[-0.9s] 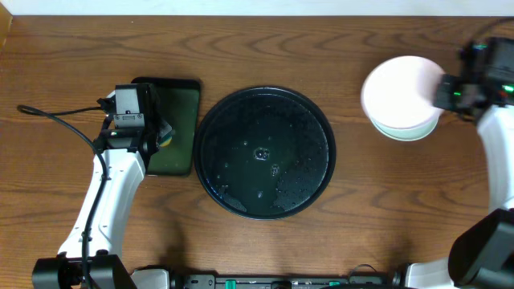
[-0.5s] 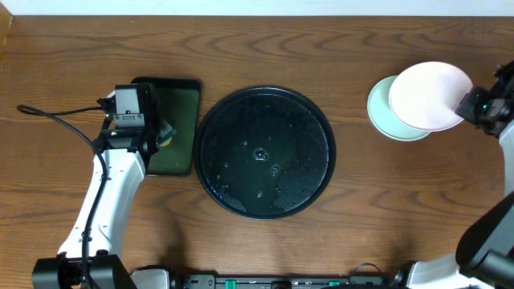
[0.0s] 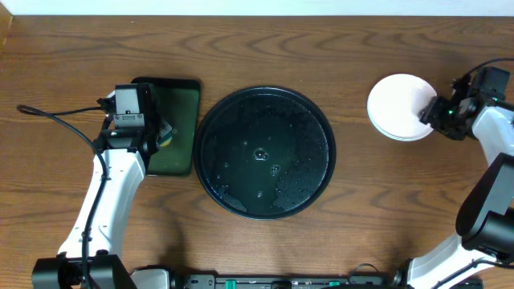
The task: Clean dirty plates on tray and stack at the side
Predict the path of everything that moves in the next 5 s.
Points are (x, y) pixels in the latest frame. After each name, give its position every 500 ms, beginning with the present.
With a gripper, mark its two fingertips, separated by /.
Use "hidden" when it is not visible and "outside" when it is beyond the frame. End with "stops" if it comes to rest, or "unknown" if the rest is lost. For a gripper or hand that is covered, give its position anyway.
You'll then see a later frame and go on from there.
robot's left gripper: (150, 118)/(152, 117) (154, 112)/(156, 110) (152, 122)/(173, 106) (130, 124)/(156, 104) (122, 150)/(150, 127) stops
robot's right gripper: (420, 113)/(437, 122) (400, 90)/(439, 102) (335, 106)/(376, 104) (338, 134)/(382, 127) (340, 175)/(385, 166) (341, 180)/(385, 173) (347, 174)/(390, 169) (363, 169)/(402, 167) (382, 162)/(422, 164) (379, 163)/(421, 164) (378, 164)/(420, 164)

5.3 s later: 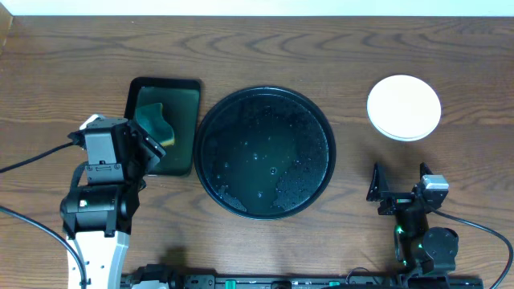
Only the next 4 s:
robot's left gripper: (124, 151)/(152, 128) (131, 168)/(164, 153) (130, 179)/(169, 175) (132, 166)/(170, 164) (138, 155)/(175, 155) (142, 160)/(178, 159) stops

